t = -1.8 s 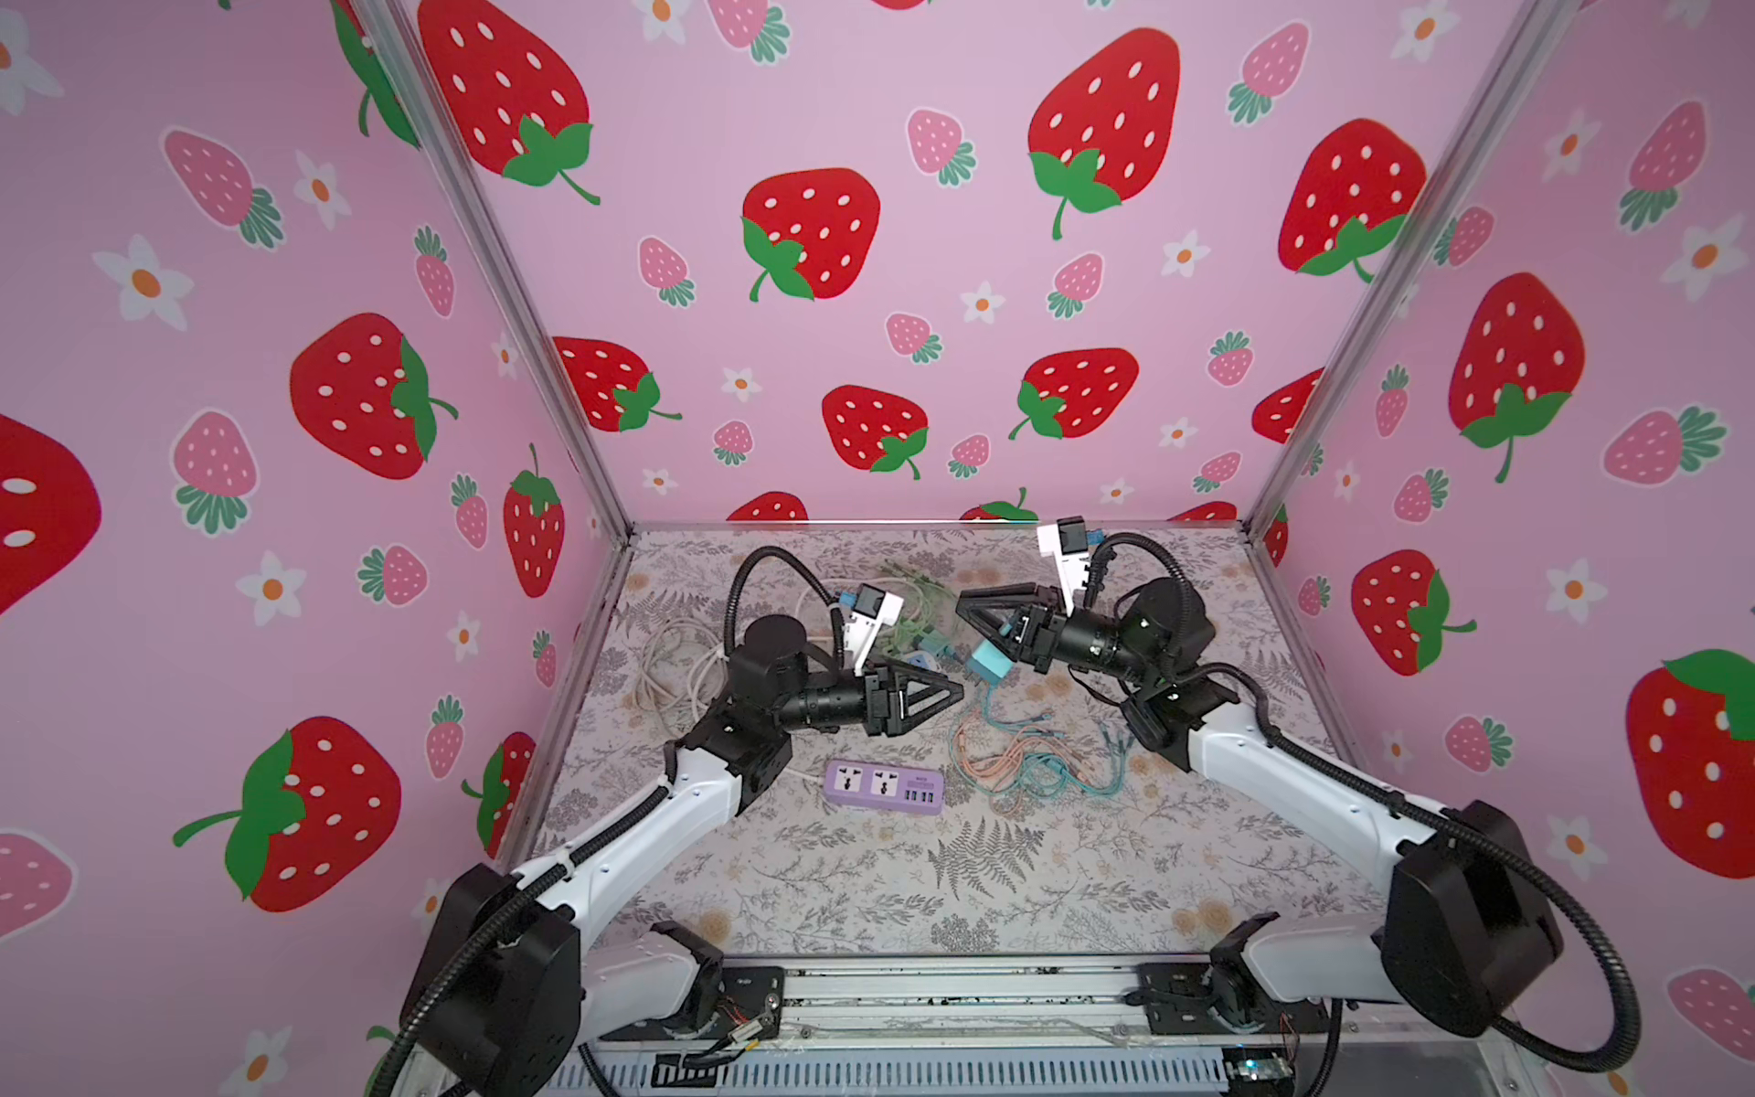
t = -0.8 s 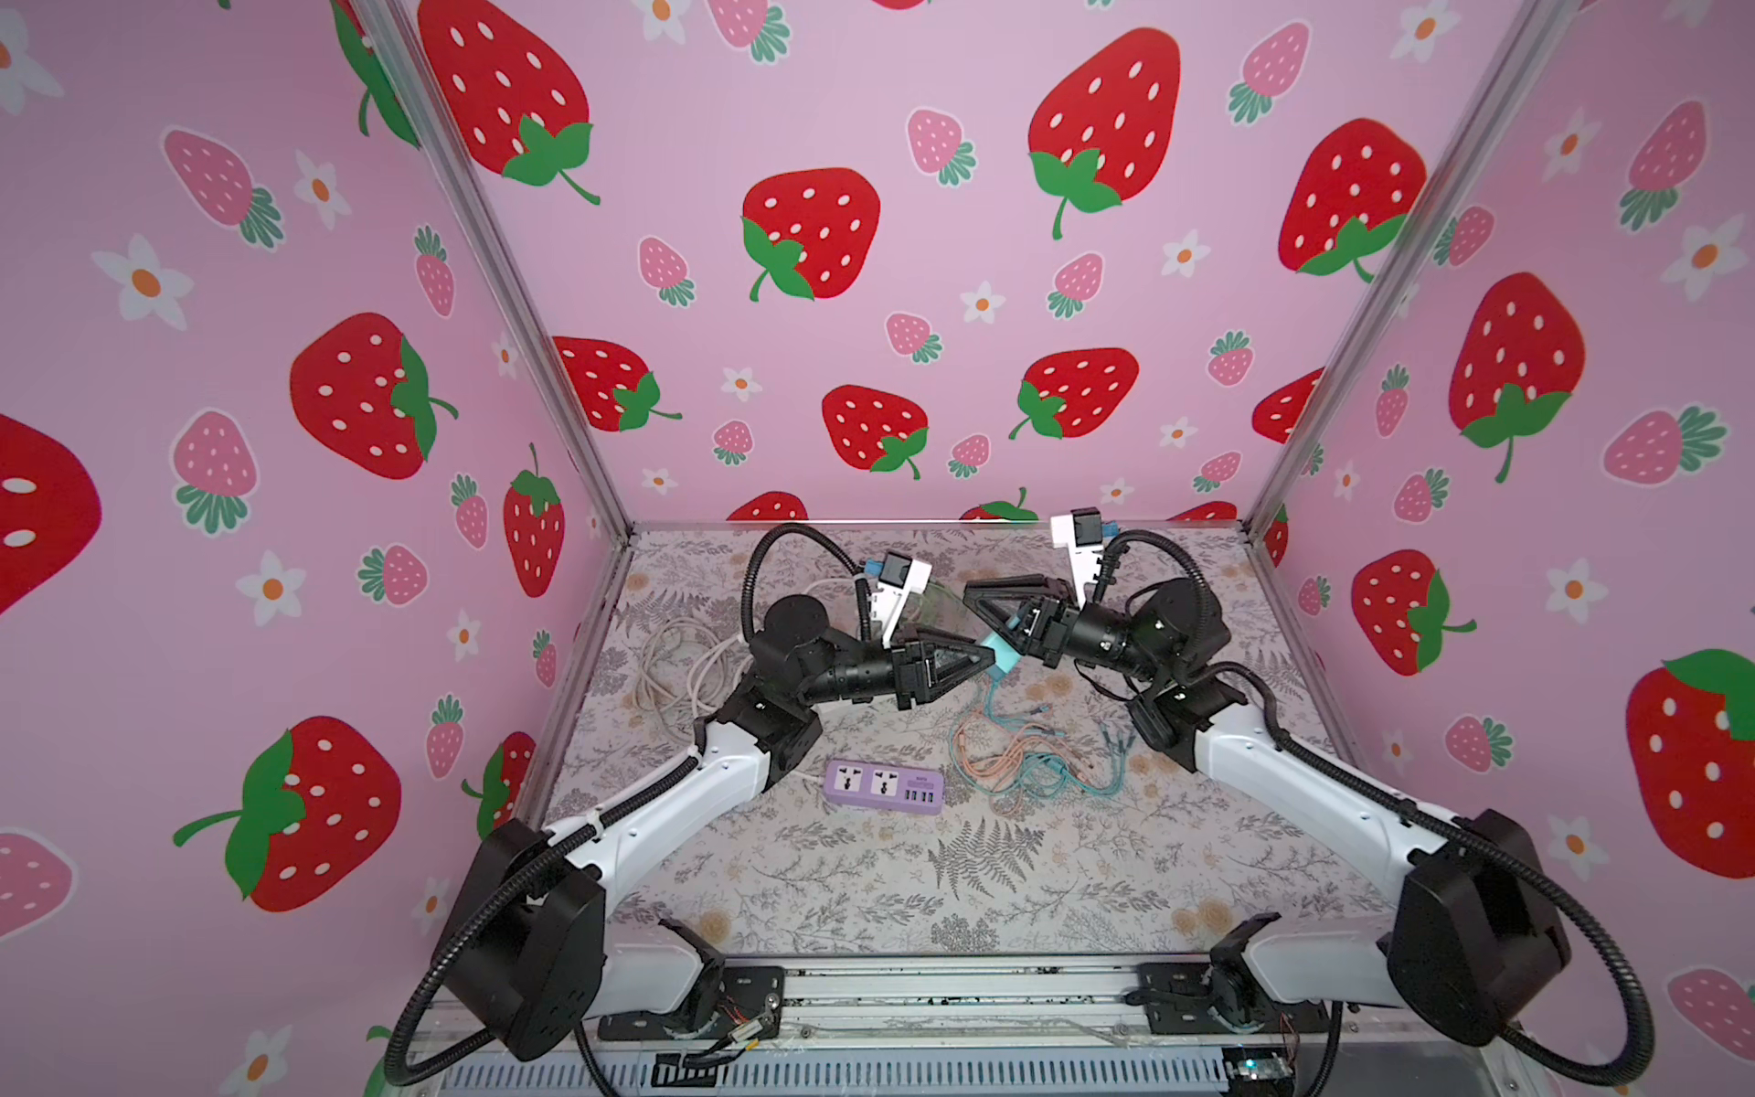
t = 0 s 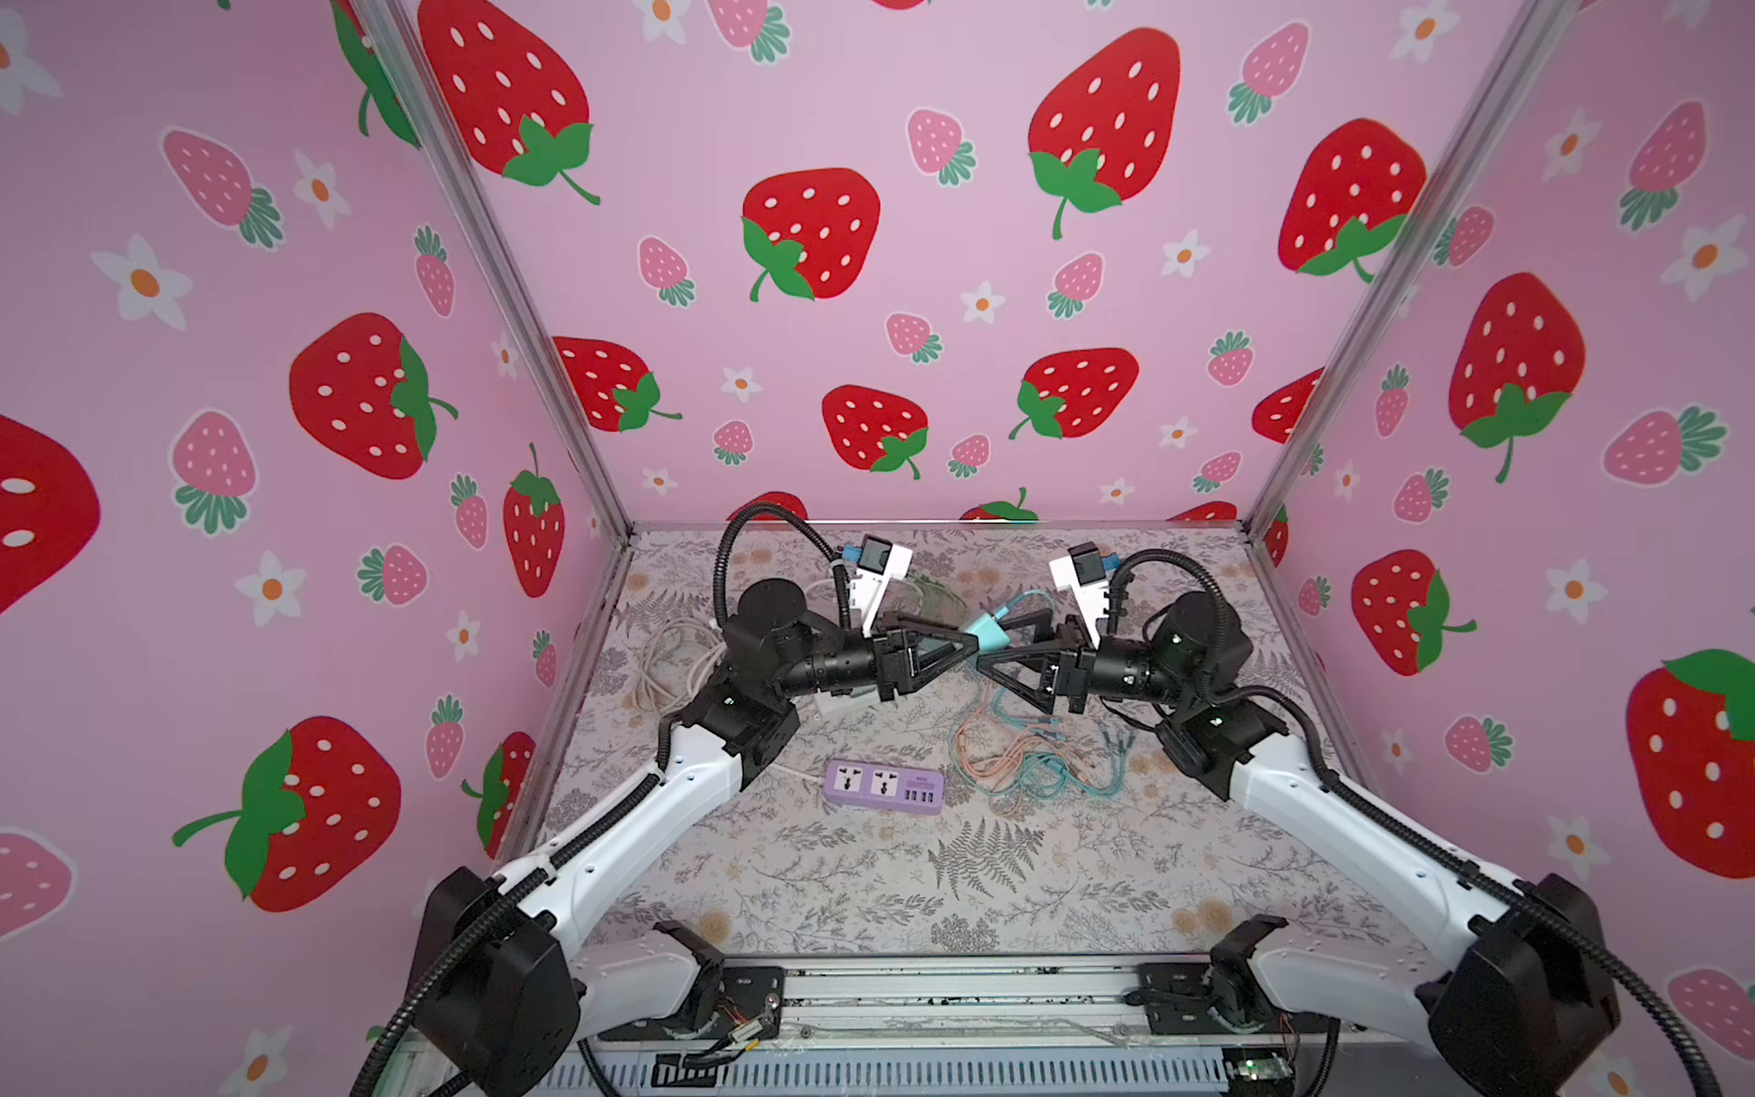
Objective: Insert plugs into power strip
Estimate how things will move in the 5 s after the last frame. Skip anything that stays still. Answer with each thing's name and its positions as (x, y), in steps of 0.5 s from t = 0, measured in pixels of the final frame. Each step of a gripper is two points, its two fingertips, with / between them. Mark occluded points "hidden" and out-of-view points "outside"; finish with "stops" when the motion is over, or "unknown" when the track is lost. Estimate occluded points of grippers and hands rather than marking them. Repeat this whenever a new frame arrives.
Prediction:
teal charger plug: (987, 634) (983, 640) (984, 651) (984, 653) (984, 653) (981, 651) (973, 647) (965, 581) (975, 502) (990, 439) (975, 499)
robot's left gripper: (964, 639)/(969, 646) (961, 642)/(965, 650) (963, 654)/(966, 662) (966, 653)/(969, 662) (968, 655)/(971, 663) (969, 654)/(972, 664) (948, 643)/(952, 652) (872, 635)/(887, 639) (800, 672)/(825, 661) (793, 691)/(817, 677) (790, 698)/(813, 681)
robot's right gripper: (978, 658)/(978, 633) (998, 653)/(998, 628) (993, 640)/(992, 624) (992, 648)/(989, 632) (990, 656)/(986, 642) (987, 658)/(984, 648) (978, 646)/(978, 636) (971, 583)/(978, 571) (967, 494)/(978, 481) (988, 443)/(1002, 429) (981, 478)/(992, 463)

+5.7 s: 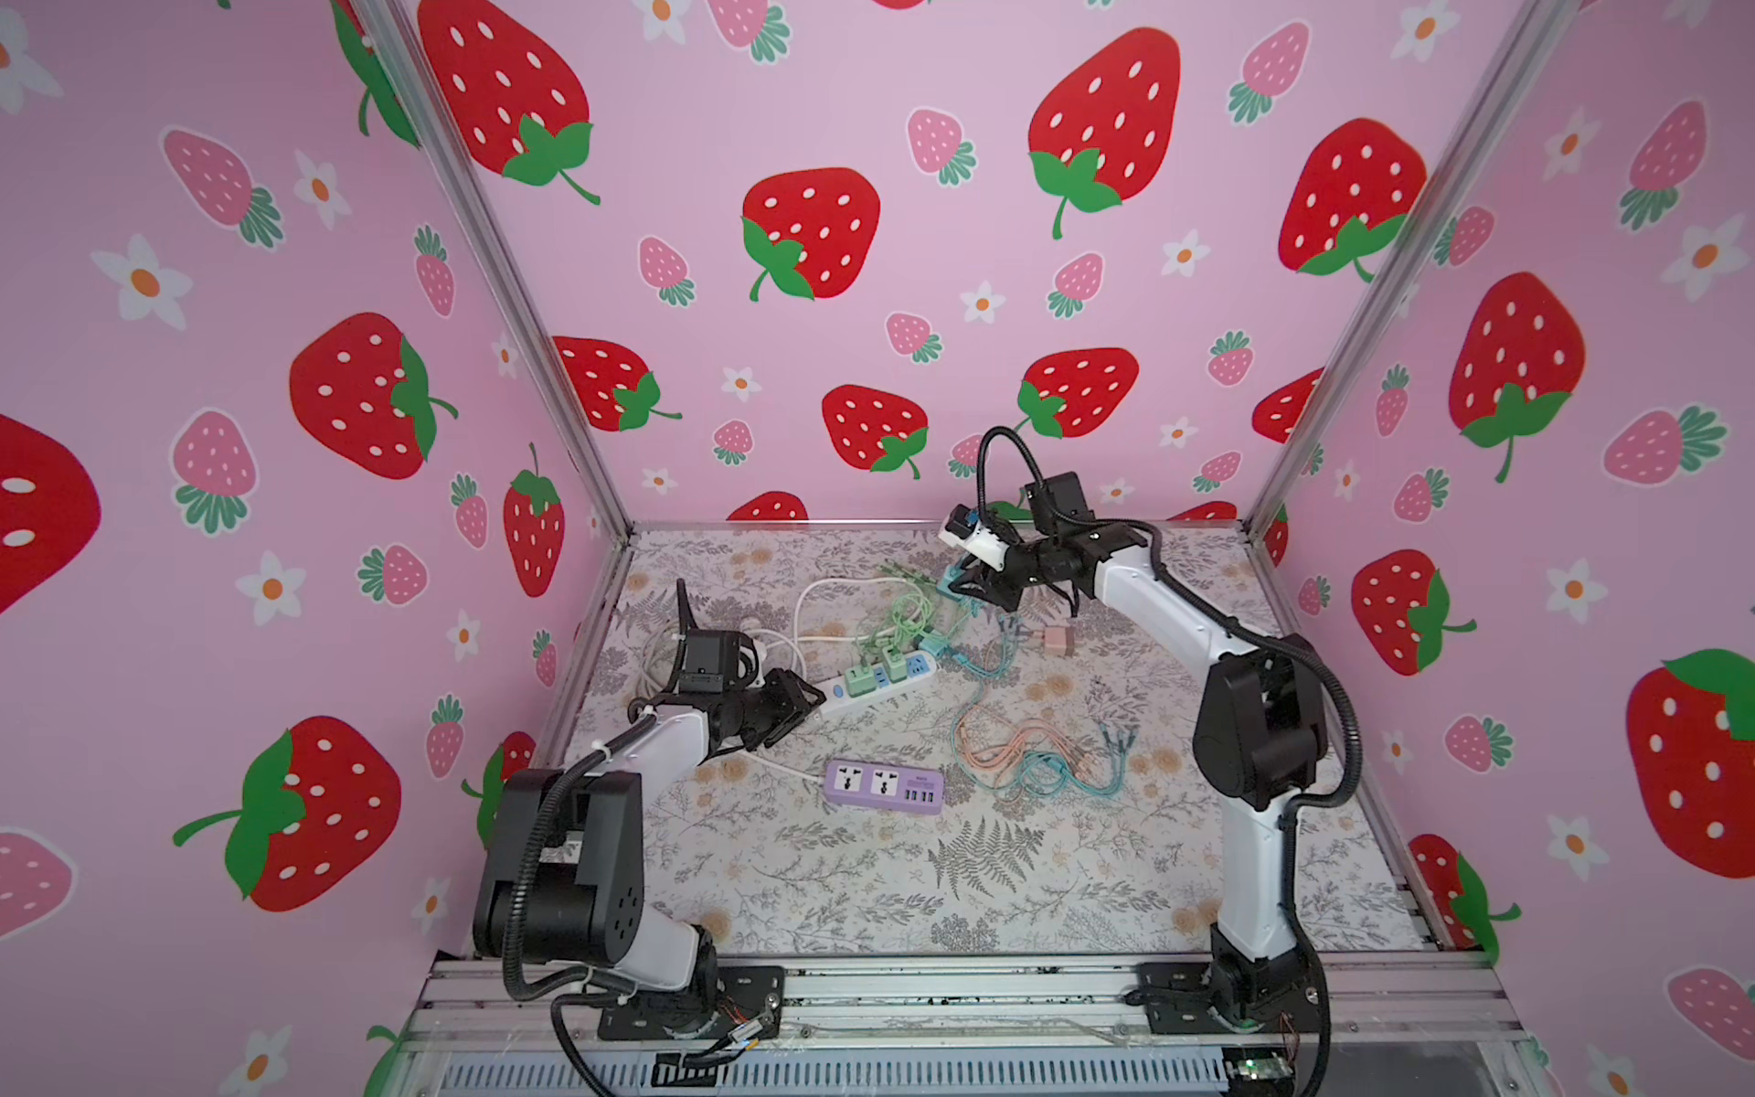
teal charger plug: (954, 579) (937, 611) (934, 635) (930, 646) (929, 654) (927, 655) (927, 655) (927, 655) (927, 655) (924, 658) (911, 665)
robot's left gripper: (804, 712)/(823, 695) (816, 697)/(829, 685) (819, 694)/(830, 684) (820, 686)/(831, 677) (820, 682)/(831, 673) (820, 679)/(831, 669) (821, 677)/(832, 668) (819, 677)/(830, 668) (818, 676)/(828, 668) (817, 677)/(828, 668) (797, 673)/(808, 663)
robot's right gripper: (949, 588)/(955, 573) (926, 623)/(928, 608) (929, 654)/(932, 639) (930, 655)/(932, 639) (924, 663)/(927, 647) (927, 669)/(928, 653) (928, 669)/(929, 653) (929, 669)/(929, 653) (930, 669)/(931, 654) (929, 671)/(930, 655) (912, 682)/(913, 666)

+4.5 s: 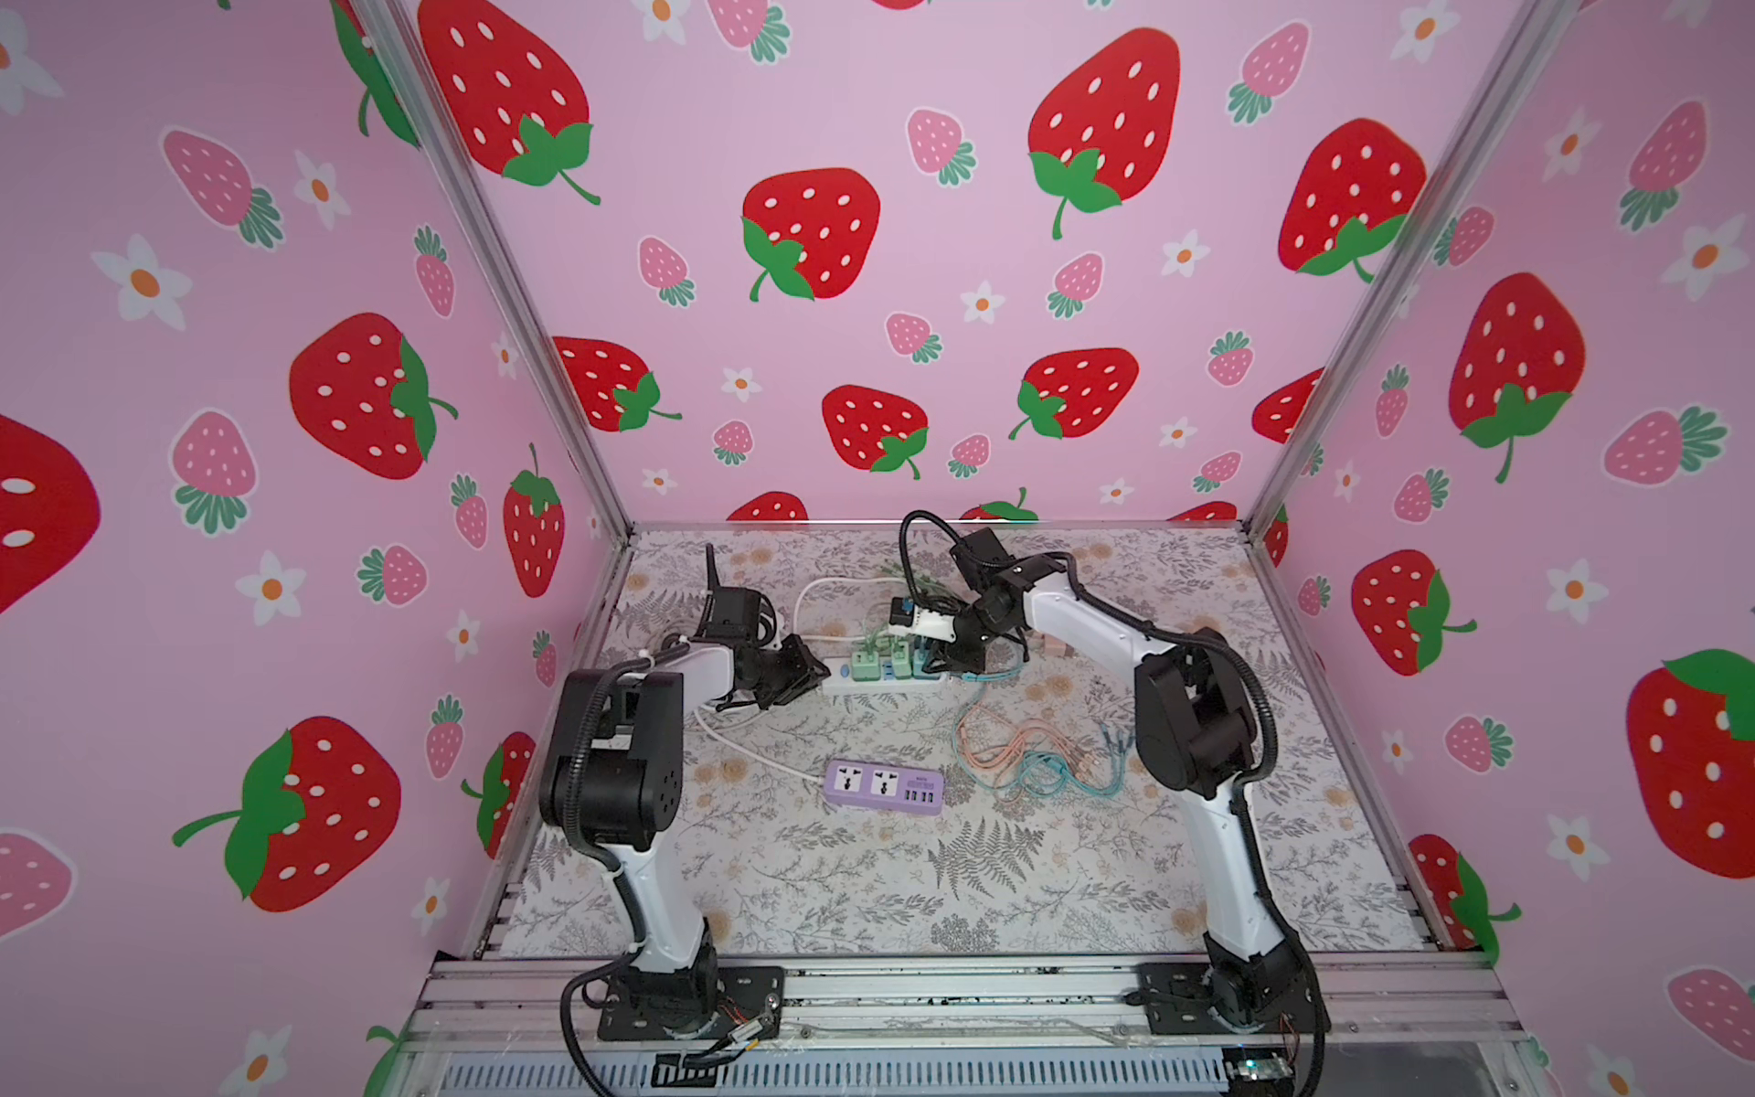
teal charger plug: (924, 658) (911, 665) (904, 673) (907, 685) stops
robot's left gripper: (817, 677)/(828, 668) (797, 673)/(809, 663) (784, 677)/(796, 666) (784, 677)/(796, 666) (783, 679)/(796, 667) (777, 671)/(794, 656) (759, 658)/(783, 641) stops
robot's right gripper: (929, 671)/(930, 655) (913, 682)/(913, 666) (905, 690)/(905, 673) (910, 710)/(912, 682) (929, 709)/(937, 672) (991, 658)/(1029, 640) (1000, 649)/(1035, 652) (999, 658)/(1021, 663) (989, 633)/(991, 634) (974, 552)/(976, 552) (977, 572)/(998, 571)

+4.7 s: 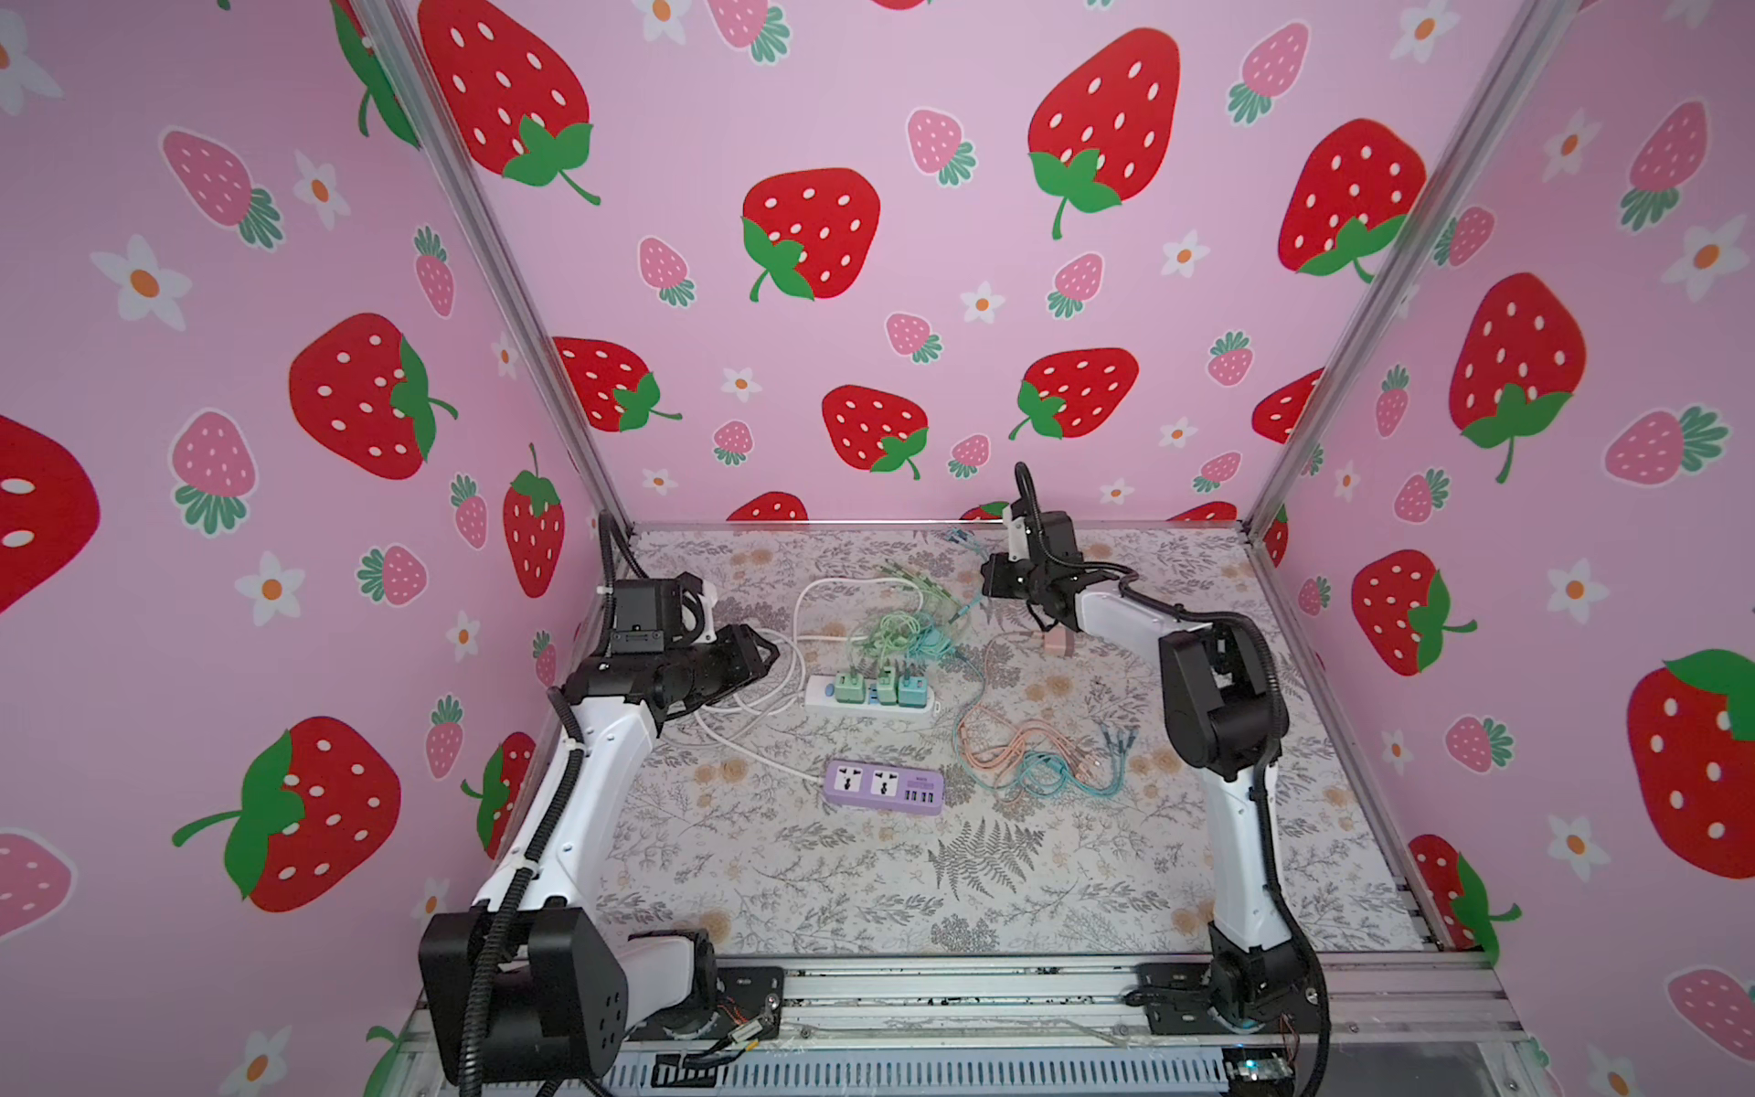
teal charger plug: (930, 644) (931, 644) (931, 644) (932, 644) (941, 651) (949, 658) (973, 684) stops
teal and orange cable bundle: (1042, 760) (1042, 760) (1042, 760) (1042, 760) (1052, 769) (1061, 779) (1085, 797) (1097, 809) stops
robot's right gripper: (981, 568)/(984, 568) (980, 581)/(1011, 576) (968, 651)/(994, 631) (968, 656)/(989, 643) (966, 687)/(986, 677) (1007, 697)/(1009, 696) (1038, 743)/(1045, 740) (995, 692)/(1031, 670) (976, 705)/(1008, 679) (976, 710)/(1004, 687) (978, 710)/(996, 695)

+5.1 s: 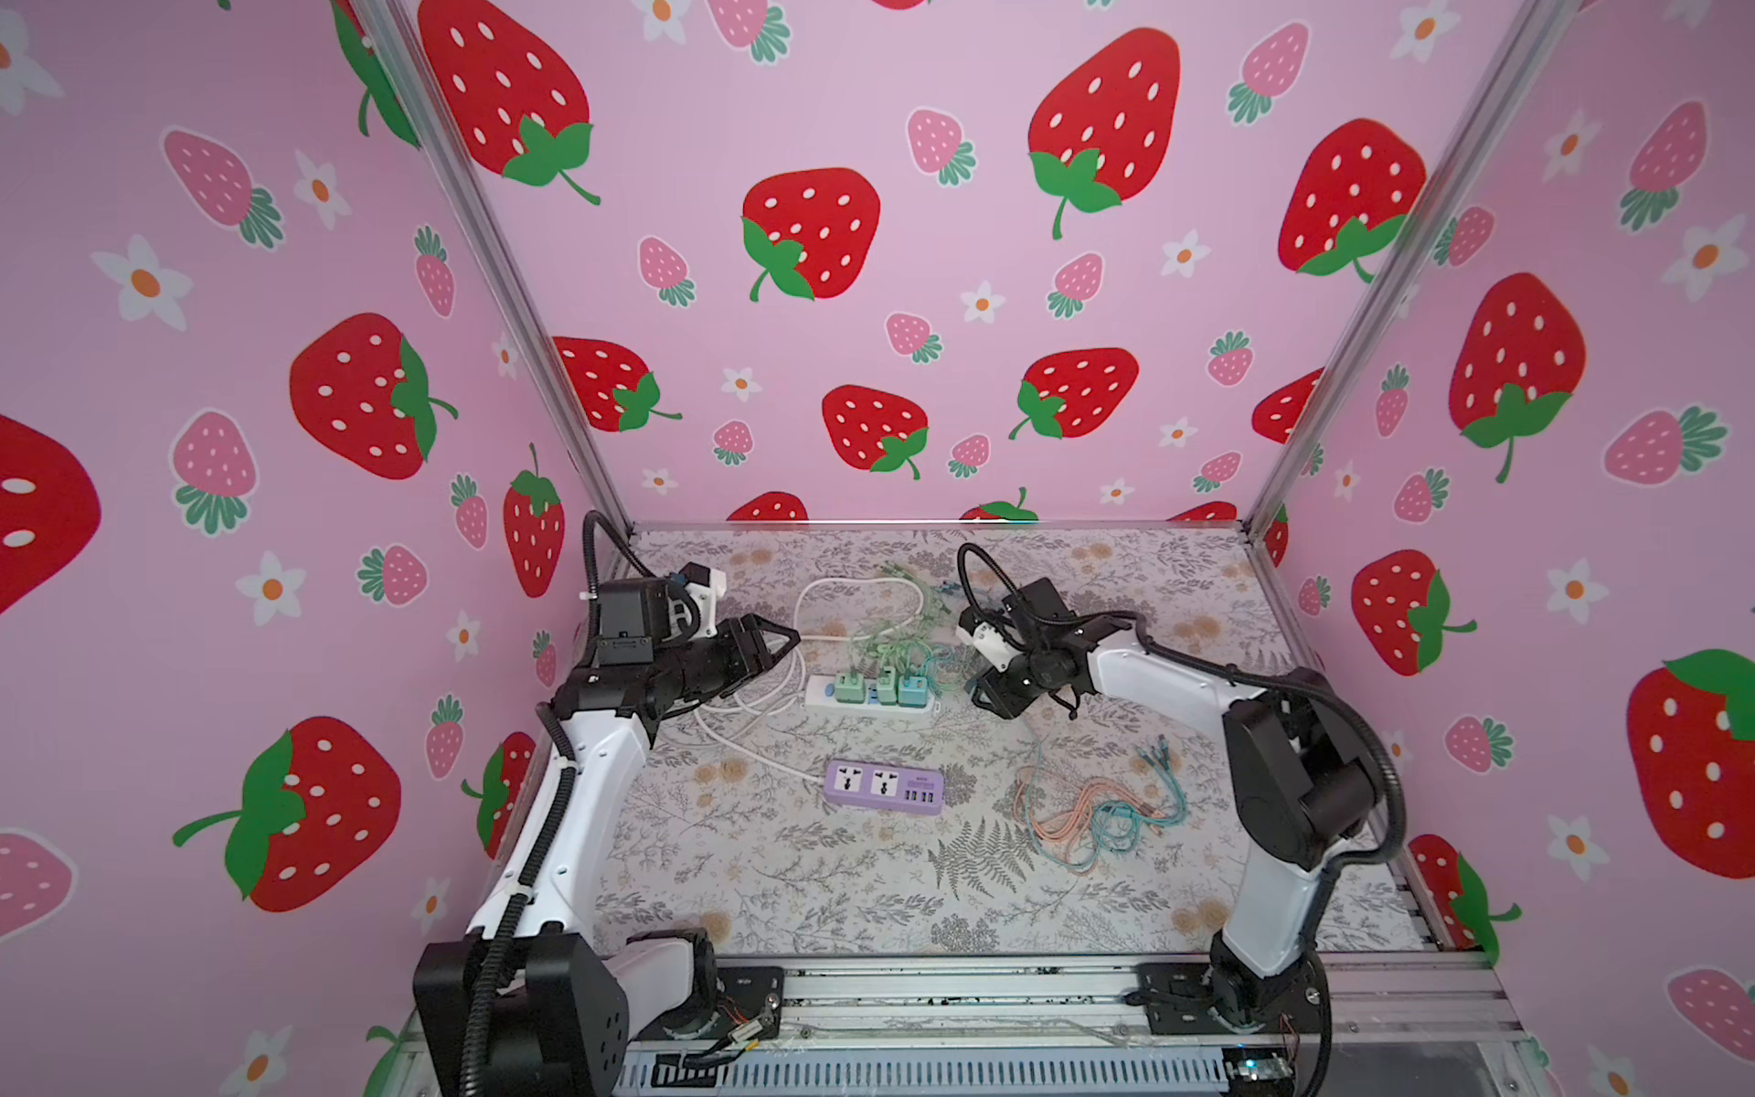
teal charger plug: (979, 688) (960, 655) (938, 669) (941, 664) (941, 661) (932, 642) (946, 590) (961, 596) (977, 609) stops
teal and orange cable bundle: (1097, 809) (1097, 809) (1097, 809) (1097, 809) (1097, 809) (1091, 802) (1078, 784) (1068, 772) stops
robot's left gripper: (770, 651)/(795, 635) (833, 641)/(851, 632) (913, 659)/(930, 655) (922, 663)/(934, 661) (924, 666)/(933, 664) (910, 643)/(921, 641) (927, 588)/(934, 589) (940, 602)/(943, 609) stops
robot's right gripper: (975, 702)/(993, 687) (953, 677)/(965, 653) (924, 691)/(933, 661) (924, 684)/(933, 653) (927, 682)/(938, 651) (970, 671)/(1005, 622) (953, 669)/(970, 638) (971, 630)/(974, 606) (976, 621)/(972, 602) (973, 624)/(968, 607) (976, 642)/(966, 617)

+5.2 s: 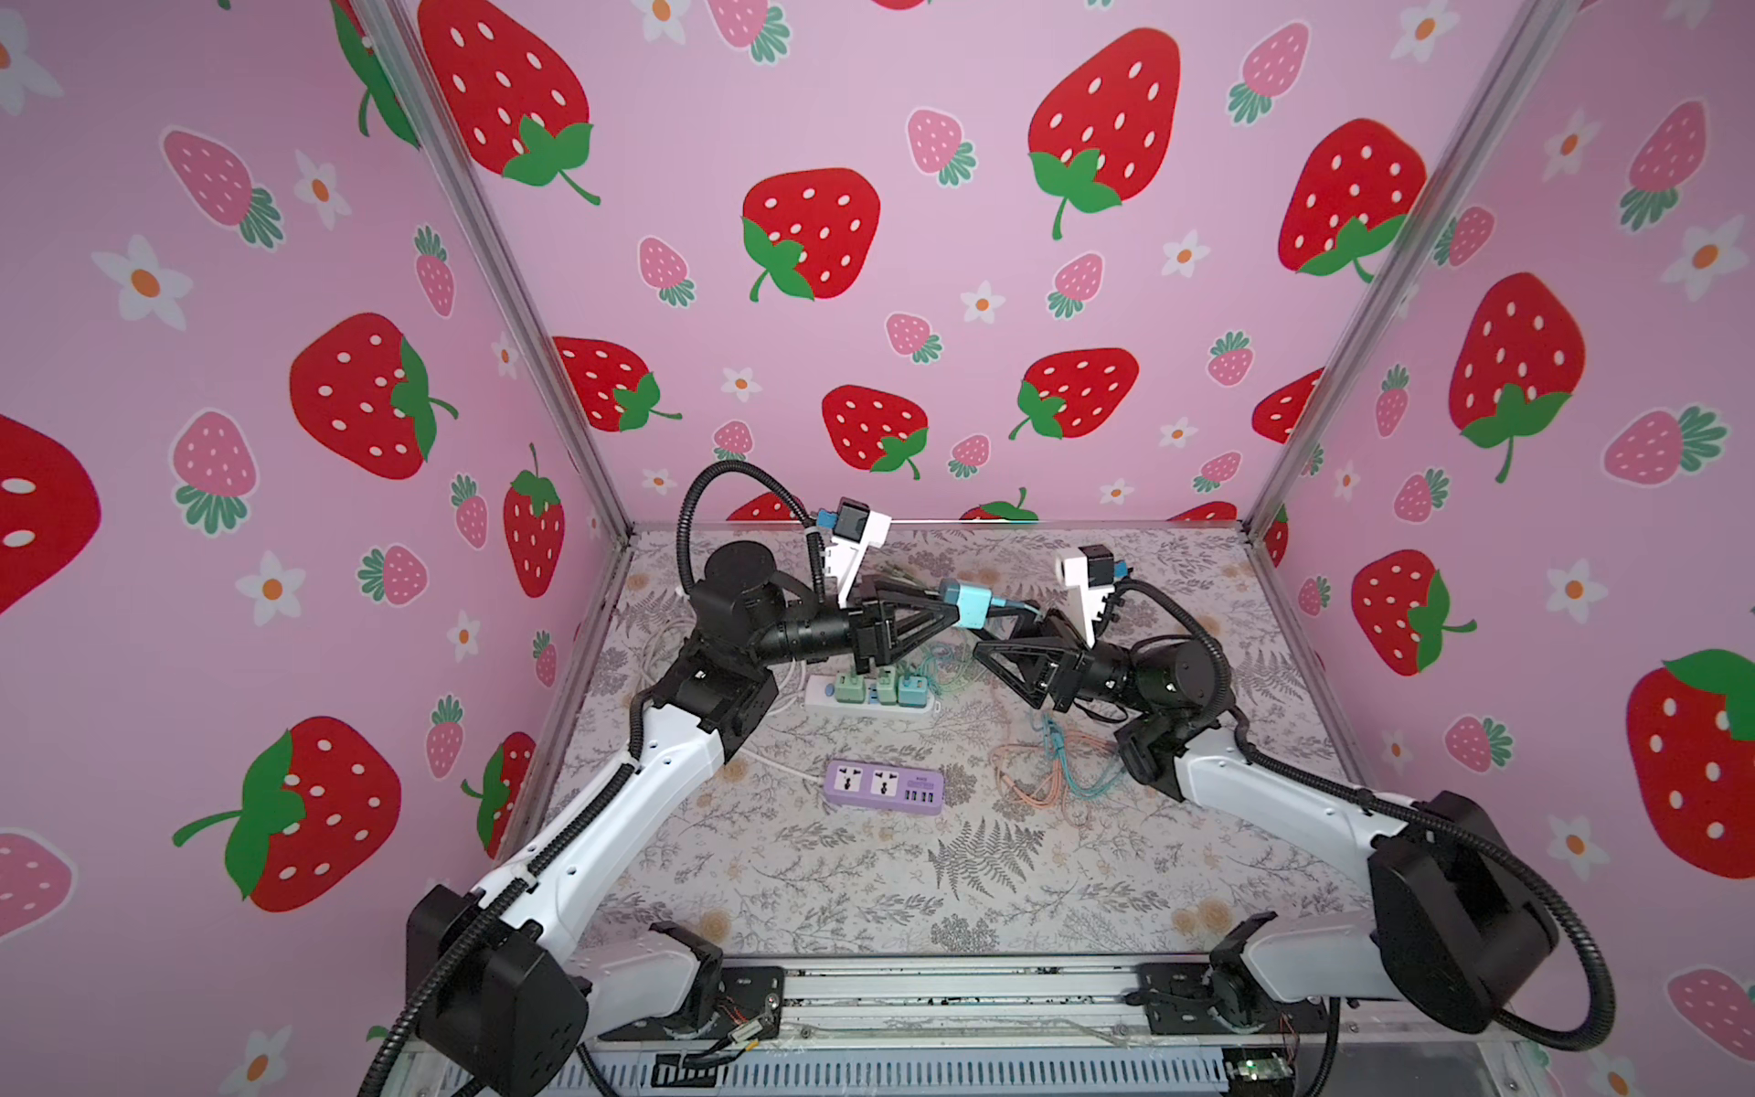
teal charger plug: (973, 606) (964, 599) (954, 592) (960, 601) (961, 601) (963, 600) (966, 598) (966, 601) (963, 608) (951, 611) (930, 650)
robot's left gripper: (946, 606)/(950, 617) (936, 598)/(943, 607) (930, 597)/(937, 607) (934, 604)/(939, 615) (935, 609)/(940, 620) (938, 609)/(944, 620) (943, 609)/(948, 620) (941, 610)/(947, 621) (929, 616)/(942, 631) (859, 662)/(882, 670) (807, 745)/(831, 738)
robot's right gripper: (975, 646)/(962, 618) (953, 676)/(937, 647) (973, 643)/(965, 619) (970, 622)/(963, 603) (965, 616)/(960, 602) (965, 614)/(961, 601) (965, 612)/(961, 602) (964, 613)/(961, 603) (968, 612)/(967, 603) (958, 619)/(965, 610) (933, 665)/(942, 650)

